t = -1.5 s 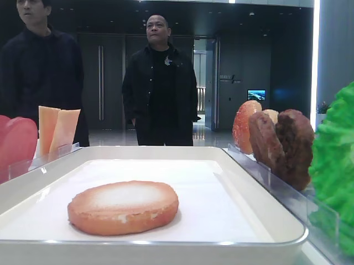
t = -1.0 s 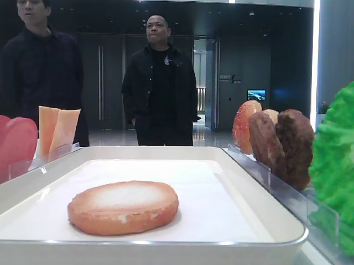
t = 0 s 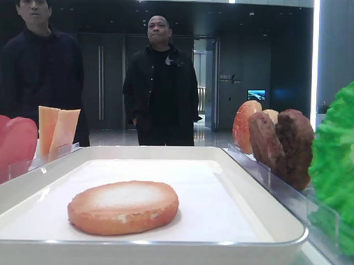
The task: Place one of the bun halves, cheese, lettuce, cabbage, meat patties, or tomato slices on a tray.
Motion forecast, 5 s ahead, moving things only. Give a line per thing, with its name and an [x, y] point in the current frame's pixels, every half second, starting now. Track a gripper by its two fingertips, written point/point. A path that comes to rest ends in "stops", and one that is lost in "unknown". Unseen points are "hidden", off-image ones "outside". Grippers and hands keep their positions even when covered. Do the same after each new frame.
green lettuce leaf: [343, 150] [343, 150] [343, 150] [343, 150] [343, 150] [343, 150] [343, 150] [343, 150] [343, 150] [344, 148] [341, 128]
black robot gripper: outside outside outside outside outside [335, 21]/[353, 21] [328, 54]/[353, 54] [331, 83]/[353, 83] [339, 89]/[353, 89] [353, 90]/[353, 90] [353, 69]/[353, 69]

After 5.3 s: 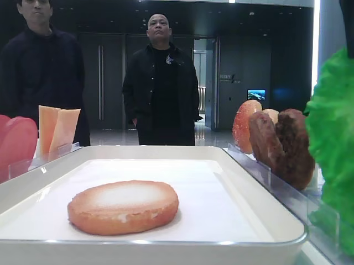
green lettuce leaf: [339, 117] [259, 77] [185, 49] [109, 74] [67, 96] [67, 125] [80, 145] [96, 157] [104, 162] [113, 179] [120, 193]
black robot gripper: [353, 57]/[353, 57] [271, 26]/[276, 26] [193, 0]/[201, 0] [127, 6]/[134, 22] [87, 27]/[95, 46] [87, 59]/[93, 75] [100, 85]/[109, 98] [119, 104]/[131, 115] [128, 112]/[141, 124] [130, 116]/[163, 132] [141, 109]/[193, 127]

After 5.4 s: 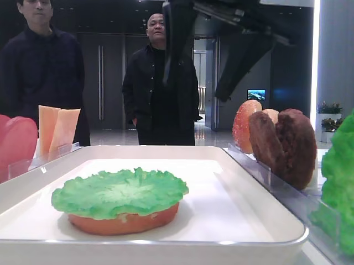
black robot gripper: [166, 86]/[221, 98] [214, 41]/[267, 50] [278, 35]/[323, 35] outside outside outside outside outside outside outside outside

